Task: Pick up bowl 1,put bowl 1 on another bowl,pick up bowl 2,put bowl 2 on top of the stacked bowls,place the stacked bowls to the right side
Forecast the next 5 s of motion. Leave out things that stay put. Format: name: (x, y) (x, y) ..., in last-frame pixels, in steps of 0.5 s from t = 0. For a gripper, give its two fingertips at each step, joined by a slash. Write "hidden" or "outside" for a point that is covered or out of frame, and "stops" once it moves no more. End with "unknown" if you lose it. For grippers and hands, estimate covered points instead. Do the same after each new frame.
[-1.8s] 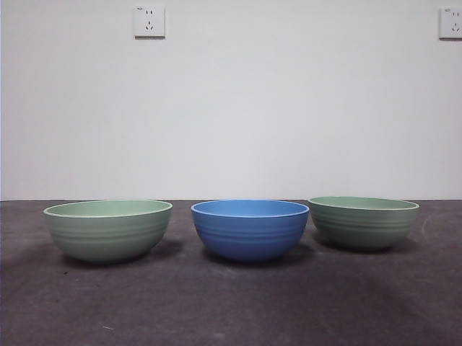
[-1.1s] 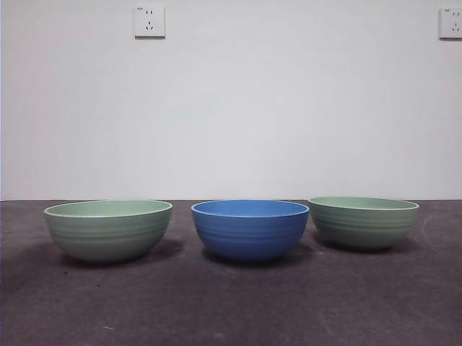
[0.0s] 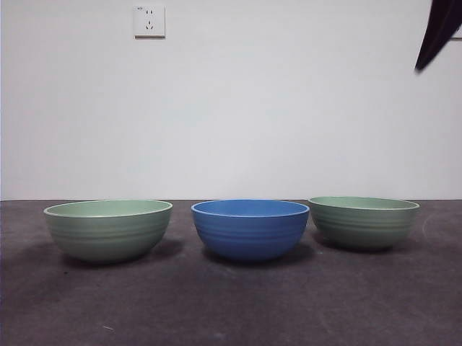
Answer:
green bowl: (363, 223) (361, 223) (357, 213) (328, 167) (251, 157) (244, 204) (245, 208) stops
green bowl: (108, 231) (108, 231) (108, 231) (108, 231) (108, 231) (108, 231) (108, 231) (108, 231) (103, 228) (162, 128) (229, 159)
left gripper: outside outside outside outside outside outside (38, 91)/(8, 110) (84, 197)/(24, 215) (71, 223)/(48, 227) (122, 123)/(112, 125) (190, 156)/(179, 158)
right gripper: (417, 72)/(461, 90) (404, 151)/(433, 164) (394, 207)/(408, 214) (369, 171)/(378, 173) (293, 161)/(300, 163) (278, 191)/(293, 194) (292, 107)/(319, 116) outside outside outside outside

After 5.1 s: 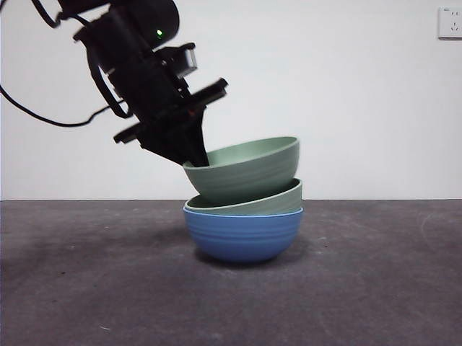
green bowl: (245, 208) (245, 209) (245, 209) (246, 209) (250, 210) (247, 211) (316, 152) (344, 186) (362, 205) stops
green bowl: (243, 170) (241, 197) (242, 197) (243, 197) (248, 196) (245, 195) (315, 138) (343, 173) (360, 194) stops
blue bowl: (244, 232) (244, 232) (244, 232) (245, 232) (248, 232) (245, 232) (316, 170) (344, 204) (362, 224) stops
left gripper: (204, 169)/(193, 170) (221, 186)/(193, 186) (219, 107)/(191, 116) outside outside outside outside outside outside outside outside
right gripper: outside outside (373, 14)/(428, 39) (276, 150)/(332, 173) (284, 214)/(304, 230) (285, 206)/(304, 219) (350, 151)/(367, 163) (379, 184)/(397, 195) (393, 205)/(415, 218) (407, 155)/(434, 171) (432, 79)/(461, 92)

